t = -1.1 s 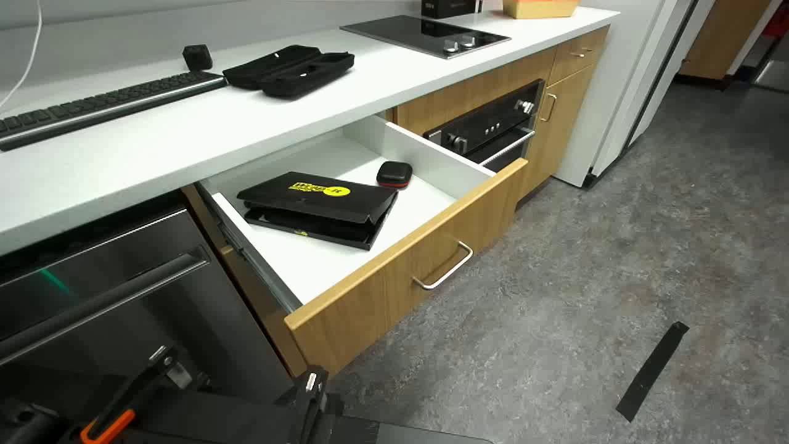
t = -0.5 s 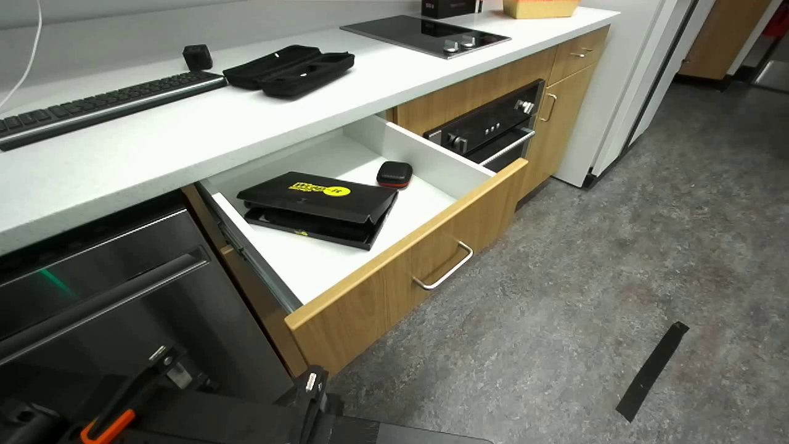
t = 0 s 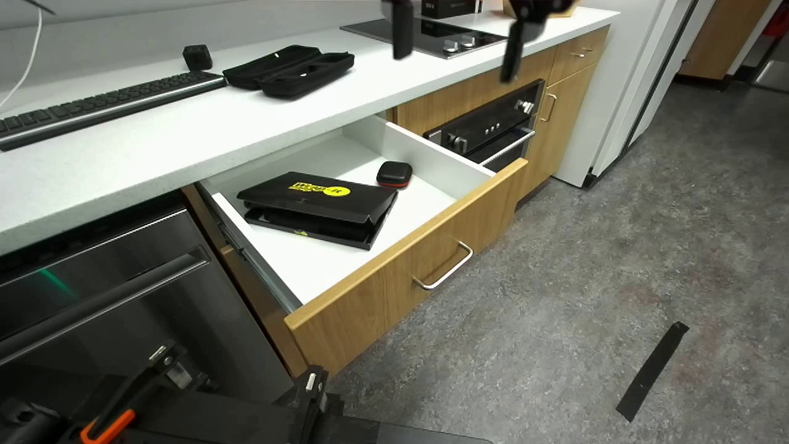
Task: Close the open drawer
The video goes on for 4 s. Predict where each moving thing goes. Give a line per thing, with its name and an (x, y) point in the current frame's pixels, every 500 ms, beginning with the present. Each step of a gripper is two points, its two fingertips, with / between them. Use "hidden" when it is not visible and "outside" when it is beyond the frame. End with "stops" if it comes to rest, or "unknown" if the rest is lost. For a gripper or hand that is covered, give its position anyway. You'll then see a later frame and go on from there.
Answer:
wooden drawer with metal handle: (380, 234) (380, 234) (380, 234) (380, 234) (380, 234) (368, 229) (351, 220) (313, 198) (291, 185)
black box with yellow logo: (318, 210) (318, 210) (318, 210) (318, 210) (318, 210) (311, 203) (299, 192) (274, 166) hidden
small black and red case: (394, 174) (394, 174) (394, 174) (394, 174) (394, 174) (386, 169) (372, 161) (343, 142) hidden
black robot gripper: (402, 57)/(505, 81) (454, 151)/(541, 183) (474, 170)/(552, 202) (517, 227)/(587, 263) (520, 253)/(576, 286) (493, 249)/(542, 276) (457, 237)/(500, 257) (394, 204)/(431, 220) (357, 187)/(393, 201)

